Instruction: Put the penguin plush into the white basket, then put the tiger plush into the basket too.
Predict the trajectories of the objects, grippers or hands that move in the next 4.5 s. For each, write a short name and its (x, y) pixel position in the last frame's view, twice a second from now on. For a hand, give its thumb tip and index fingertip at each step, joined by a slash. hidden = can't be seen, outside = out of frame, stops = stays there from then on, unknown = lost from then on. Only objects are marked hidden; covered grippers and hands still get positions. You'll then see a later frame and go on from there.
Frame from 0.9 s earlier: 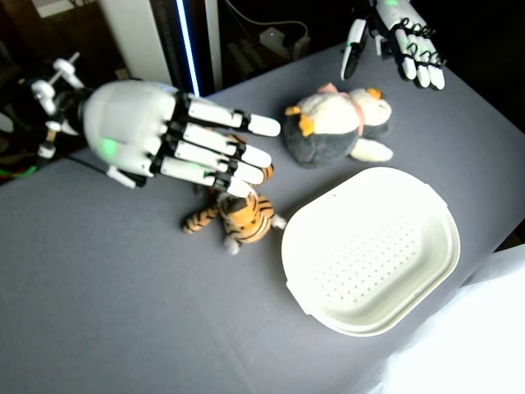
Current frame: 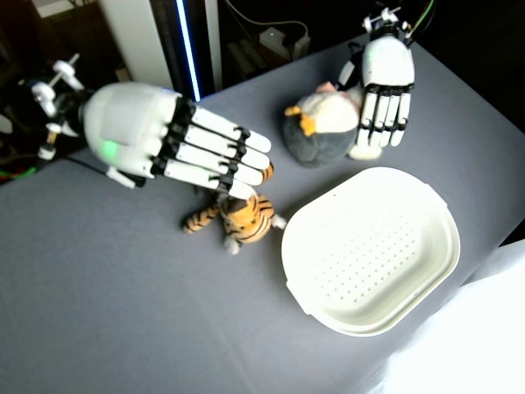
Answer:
gray and white penguin plush: (336, 126) (374, 117) (420, 168) (412, 182) (410, 187) stops
orange striped tiger plush: (234, 197) (234, 197) (234, 197) (234, 197) (234, 197) (248, 198) (271, 199) (294, 201) (330, 234) (354, 259)
left robot hand: (199, 128)/(269, 146) (199, 130)/(270, 148) (199, 132)/(268, 151) (198, 133)/(265, 152) (192, 129)/(259, 142) (204, 135)/(265, 140) (229, 150)/(277, 149) (255, 166)/(290, 157) (280, 182)/(342, 186) (295, 191)/(379, 205)
right robot hand: (340, 89)/(362, 147) (374, 80)/(409, 120) (415, 121)/(469, 161) (403, 141)/(465, 180) (374, 123)/(450, 136) (356, 101)/(443, 95) (355, 94)/(445, 83) (353, 87)/(447, 71) (349, 84)/(442, 67) (346, 83)/(438, 67)

